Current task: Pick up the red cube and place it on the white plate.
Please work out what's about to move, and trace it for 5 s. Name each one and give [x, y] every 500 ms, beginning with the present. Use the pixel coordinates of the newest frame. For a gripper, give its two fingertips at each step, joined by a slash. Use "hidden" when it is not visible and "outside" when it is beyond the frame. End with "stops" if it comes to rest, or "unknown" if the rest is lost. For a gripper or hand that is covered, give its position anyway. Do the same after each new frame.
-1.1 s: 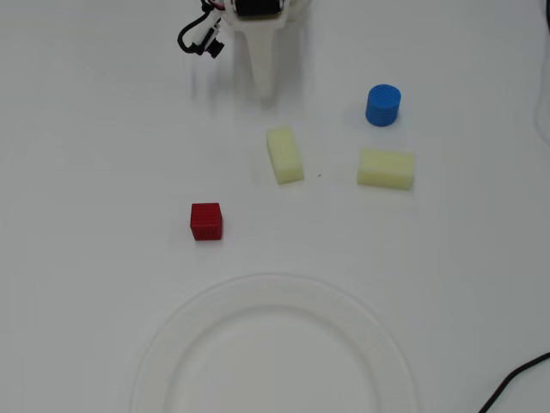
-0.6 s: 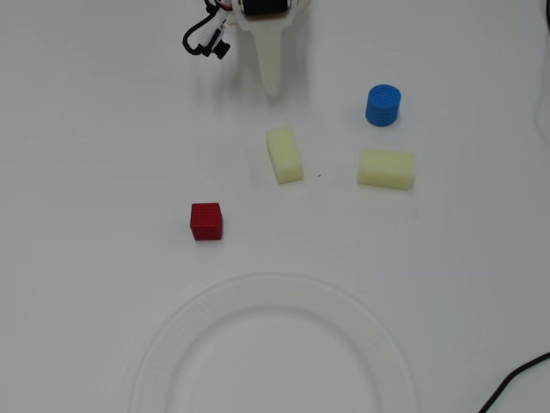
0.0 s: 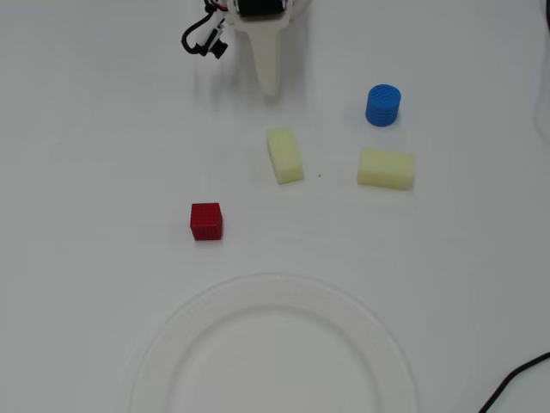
red cube: [206, 221] [206, 221] [206, 221] [208, 219] [217, 210] [249, 218] [289, 243] [279, 293] [247, 332] [242, 342] [242, 344]
white robot gripper: [270, 94]/[272, 92] [223, 128]/[229, 123] [189, 247]/[206, 190] [189, 248]/[206, 205] [199, 230]/[214, 204] [231, 236]/[245, 214] [273, 257]/[285, 241] [267, 301]/[280, 282] [257, 285]/[268, 270] [256, 172]/[267, 168] [234, 82]/[245, 111]

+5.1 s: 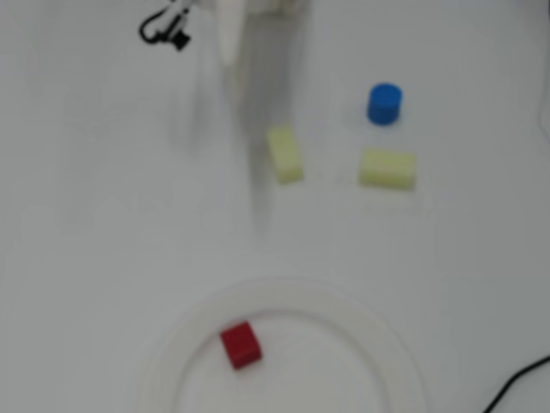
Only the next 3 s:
white robot gripper: [229, 65]/[240, 102] [243, 80]/[250, 97] [258, 95]/[260, 93] [264, 97]/[266, 94] stops

